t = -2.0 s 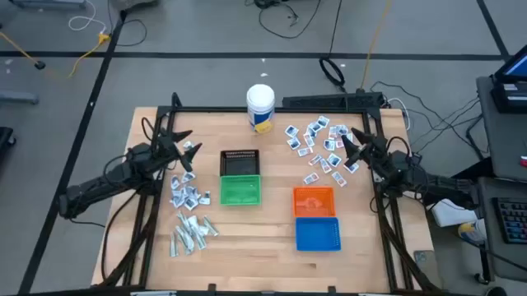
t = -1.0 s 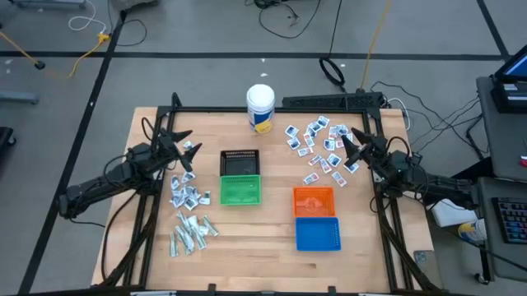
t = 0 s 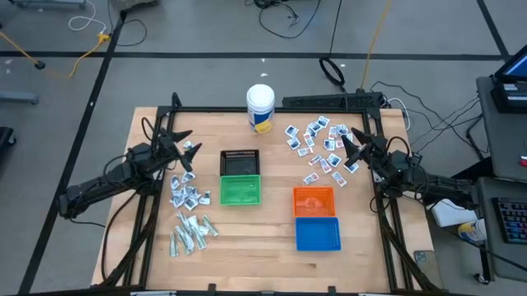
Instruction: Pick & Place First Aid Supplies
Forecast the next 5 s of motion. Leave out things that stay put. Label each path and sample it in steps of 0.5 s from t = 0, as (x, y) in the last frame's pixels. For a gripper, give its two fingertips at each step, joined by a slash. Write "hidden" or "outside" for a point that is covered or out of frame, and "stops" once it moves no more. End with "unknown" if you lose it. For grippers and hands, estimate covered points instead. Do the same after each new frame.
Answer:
robot's left gripper: (194, 130)/(203, 143) (194, 130)/(203, 143) (194, 130)/(203, 143) (193, 130)/(202, 143) (186, 122)/(195, 136) (191, 127)/(202, 138) (200, 150)/(210, 160) (202, 153)/(215, 160) (198, 149)/(212, 155) (182, 139)/(197, 141) (172, 132)/(188, 133)

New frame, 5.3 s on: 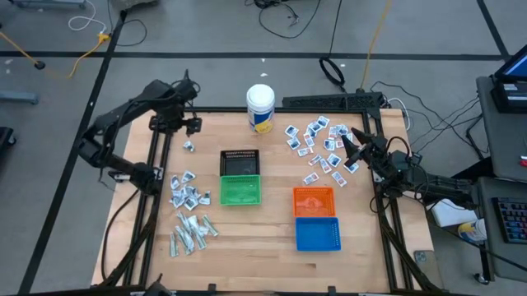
small white gauze packet: (189, 146) (189, 146) (189, 146) (189, 146) (190, 146) (192, 144) (185, 141) (185, 144) (197, 148) (213, 151) (224, 157)
robot's left gripper: (173, 137)/(189, 137) (176, 144)/(192, 144) (180, 144)/(195, 145) (183, 145)/(195, 146) (189, 145)/(191, 145) (195, 145)/(195, 145) (188, 141)/(188, 141) (184, 145)/(184, 145) (205, 147)/(205, 147) (219, 148)/(219, 148) (227, 155)/(227, 155)

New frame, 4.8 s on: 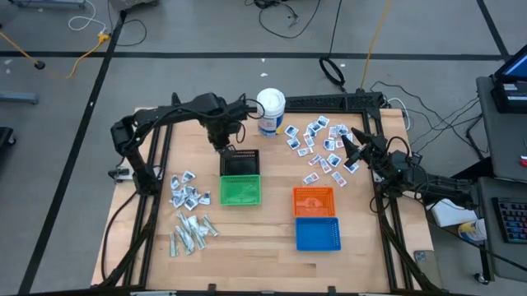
small white gauze packet: (222, 153) (228, 163) (236, 165) stops
robot's left gripper: (222, 150)/(222, 150) (232, 160)/(232, 160) (233, 158)/(236, 162) (225, 153)/(236, 161) (203, 158)/(215, 164) (201, 168)/(212, 173) (201, 181)/(212, 187) (198, 188)/(209, 193) (202, 192)/(212, 197) (202, 196)/(208, 199) (205, 196)/(206, 196)

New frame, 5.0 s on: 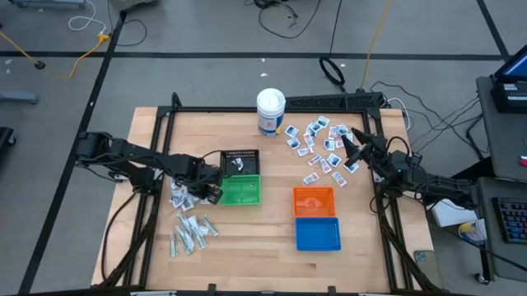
small white gauze packet: (204, 198) (206, 198) (206, 197) (202, 196) (198, 195) (199, 188) (204, 175) (217, 159) (226, 160) (230, 166) (231, 171)
robot's left gripper: (205, 196)/(206, 196) (203, 194)/(209, 197) (207, 191)/(213, 194) (208, 196)/(208, 196) (202, 195)/(202, 195) (197, 192)/(197, 192) (210, 172)/(210, 172) (226, 158)/(226, 158) (237, 158)/(237, 158) (239, 161)/(240, 163) (236, 154)/(241, 164)

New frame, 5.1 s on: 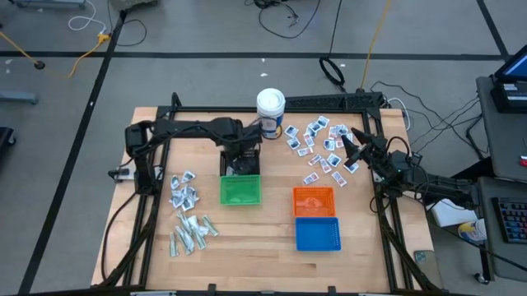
small white gauze packet: (188, 177) (188, 177) (188, 177) (188, 177) (188, 177) (188, 177) (187, 178) (189, 181) (193, 179) (197, 171) (220, 162)
robot's left gripper: (235, 153)/(240, 163) (226, 153)/(235, 161) (205, 159)/(217, 168) (188, 166)/(200, 174) (184, 171)/(196, 177) (180, 175)/(191, 181) (188, 177)/(191, 179) (194, 179)/(194, 179) (194, 179)/(194, 179) (199, 170)/(199, 170) (219, 160)/(219, 160)

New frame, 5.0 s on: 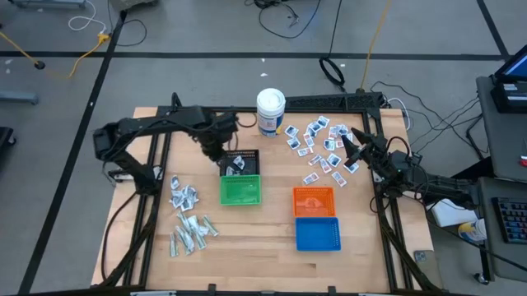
small white gauze packet: (220, 162) (229, 158) (234, 168) stops
robot's left gripper: (219, 160)/(219, 160) (232, 156)/(232, 156) (236, 163)/(237, 164) (235, 160)/(238, 165) (231, 154)/(238, 164) (218, 146)/(228, 152) (209, 144)/(220, 149) (192, 157)/(205, 160) (180, 168)/(191, 170) (177, 177)/(186, 177) (168, 179)/(176, 179)

